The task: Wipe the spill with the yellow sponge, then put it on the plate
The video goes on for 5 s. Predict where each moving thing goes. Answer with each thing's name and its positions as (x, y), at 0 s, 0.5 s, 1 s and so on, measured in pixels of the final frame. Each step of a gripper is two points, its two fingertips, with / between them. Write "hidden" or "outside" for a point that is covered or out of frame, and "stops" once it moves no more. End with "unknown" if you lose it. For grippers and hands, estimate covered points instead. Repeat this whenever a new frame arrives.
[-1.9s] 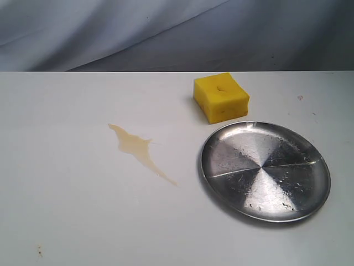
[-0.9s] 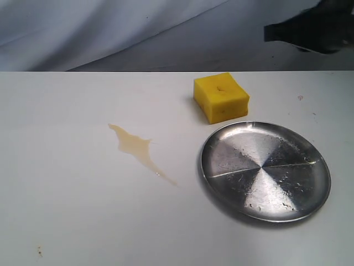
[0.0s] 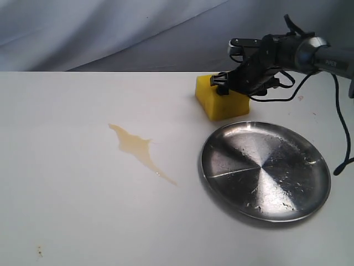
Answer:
yellow sponge: (222, 97) (205, 91) (110, 121) (135, 144) (151, 174) (147, 176) (118, 143) (127, 117) (142, 122) (73, 174) (153, 153)
robot's right gripper: (220, 95)/(245, 96) (221, 93)/(226, 93) (109, 114)/(115, 113) (141, 143)/(145, 140) (156, 175)/(160, 172) (157, 185)/(161, 182) (115, 139)/(119, 137) (137, 109)/(141, 109) (142, 121)/(146, 119) (68, 171)/(72, 169) (157, 151)/(161, 149)

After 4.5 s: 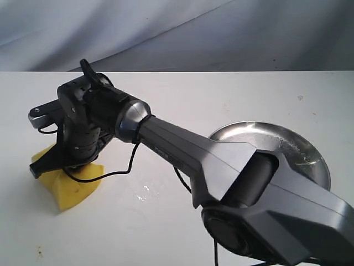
yellow sponge: (67, 176) (147, 155) (145, 178) (136, 176) (132, 153) (123, 177) (129, 157) (197, 94) (257, 124) (261, 160) (259, 171)
robot's right gripper: (67, 171)/(72, 168) (150, 152)/(154, 150) (152, 162)/(155, 160) (141, 191)/(144, 188) (129, 146)/(132, 145) (142, 161)/(145, 159) (113, 162)/(117, 159) (206, 71)/(211, 69) (263, 127)/(267, 126) (255, 152)/(280, 148) (267, 118)/(302, 116)

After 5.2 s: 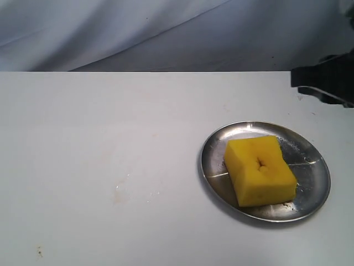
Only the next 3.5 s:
robot's right gripper: (301, 83)/(319, 84) outside outside outside outside stops

